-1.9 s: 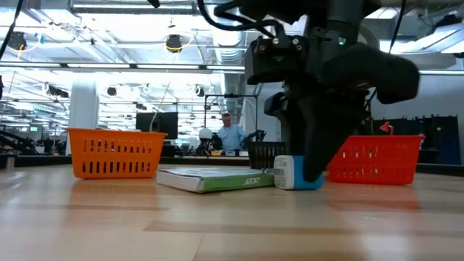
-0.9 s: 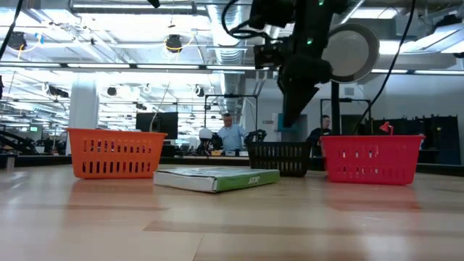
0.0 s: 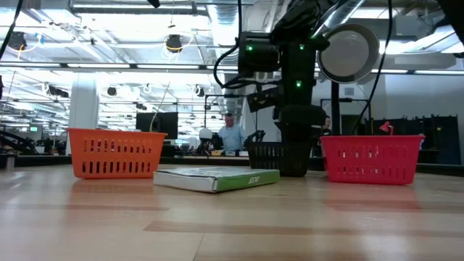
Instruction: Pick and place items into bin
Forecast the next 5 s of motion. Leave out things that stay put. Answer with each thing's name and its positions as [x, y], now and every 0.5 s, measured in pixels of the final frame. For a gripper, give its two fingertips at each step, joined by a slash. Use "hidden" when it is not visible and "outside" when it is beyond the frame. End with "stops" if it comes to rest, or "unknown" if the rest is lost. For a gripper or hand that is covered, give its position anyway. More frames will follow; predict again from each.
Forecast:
robot's left gripper: [158, 8]/outside [158, 8]/outside [158, 8]/outside [158, 8]/outside [169, 4]/outside outside [176, 19]/[175, 3] outside outside outside outside
robot's right gripper: [290, 166]/[287, 161] [295, 154]/[291, 148] [269, 86]/[264, 90] outside/[338, 24] outside outside outside outside outside outside outside

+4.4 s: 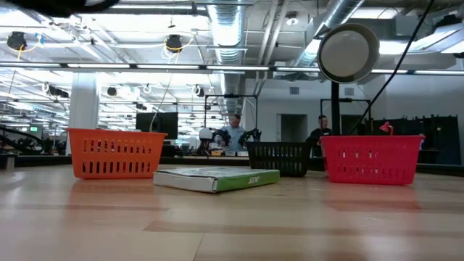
pink block: hidden hidden hidden hidden [99, 41] [196, 63] [299, 96] [304, 109] [294, 151] [290, 163] [290, 164]
robot's left gripper: outside outside outside outside outside [287, 55]/[280, 62] [312, 96]/[314, 100] [313, 104]/[316, 103] [306, 150]/[307, 153] [296, 155]/[298, 159] [298, 142]/[299, 148]

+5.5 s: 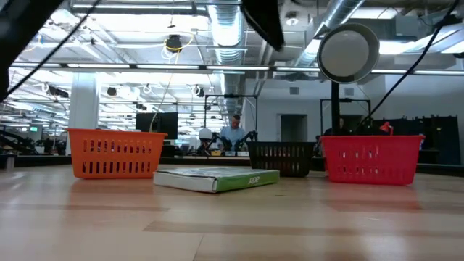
green and white Acer box: [216, 178] [216, 178] [216, 178] [216, 178] [216, 178] [214, 178] [180, 179] [170, 180] [168, 181] [165, 182] [177, 182]
robot's left gripper: [280, 51]/[281, 47] outside outside outside outside [96, 4]/outside [39, 24]/outside outside [84, 88]/[80, 86] [119, 185]/[119, 185] [98, 197]/[98, 197]
robot's right gripper: outside outside [201, 92]/[218, 102] [212, 145]/[213, 145] [219, 157]/[219, 157] [236, 166]/[236, 166] [203, 182]/[203, 182] [167, 167]/[168, 167] [159, 149]/[159, 149] [193, 167]/[193, 167] [188, 168]/[188, 168]

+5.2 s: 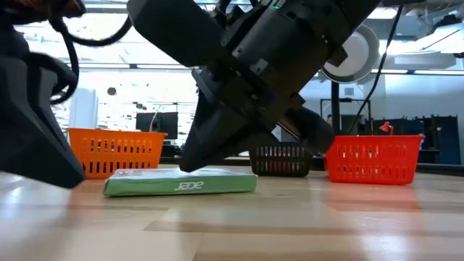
green and white Acer box: [180, 182] [180, 182] [179, 182] [182, 182] [149, 185] [97, 190] [97, 190] [101, 190] [101, 190] [90, 190] [77, 190]
robot's left gripper: [81, 183]/[81, 183] [128, 118]/[128, 118] [131, 176]/[131, 176] [127, 185]/[127, 185] [80, 186]/[80, 186] [31, 139]/[31, 139] [20, 164]/[20, 164] [7, 202]/[7, 202] [37, 132]/[37, 132] [52, 184]/[52, 184] outside
robot's right gripper: [183, 167]/[183, 167] [192, 149]/[192, 149] [216, 165]/[216, 165] [209, 124]/[225, 130] [248, 149]/[270, 155] [216, 135]/[241, 150] [207, 131]/[233, 147] [194, 119]/[222, 142] [196, 121]/[223, 142] [196, 121]/[223, 142] [189, 116]/[221, 142]

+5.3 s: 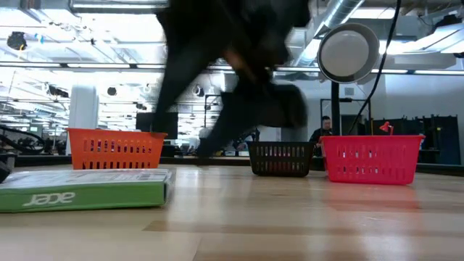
green and white Acer box: [70, 190] [52, 192] [39, 192] [30, 161] [19, 124] [12, 195] [12, 195] [8, 191] [7, 188] [20, 191] [54, 196]
robot's right gripper: [154, 130]/[196, 160] [90, 170]/[144, 202] [49, 146]/[107, 189] [32, 97]/[89, 150] outside/[52, 105] outside/[37, 87] outside/[64, 127] [32, 111]/[99, 167] [31, 111]/[103, 171] [31, 110]/[103, 171] [51, 125]/[115, 177]

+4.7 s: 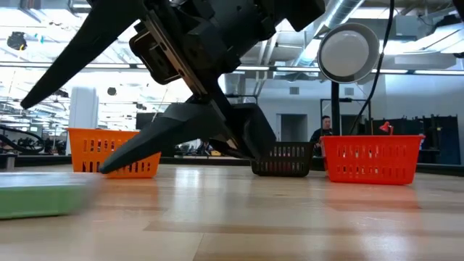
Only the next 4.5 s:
green and white Acer box: [30, 194] [70, 197] [68, 198] [71, 198] [63, 198] [57, 198] [48, 200] [41, 203] [42, 201] [44, 199]
robot's right gripper: [31, 108]/[100, 167] [54, 113]/[123, 173] [169, 164]/[227, 199] [101, 131]/[169, 181] [107, 132]/[180, 187] [110, 149]/[177, 193] [112, 152]/[179, 195] [50, 159]/[120, 210] stops

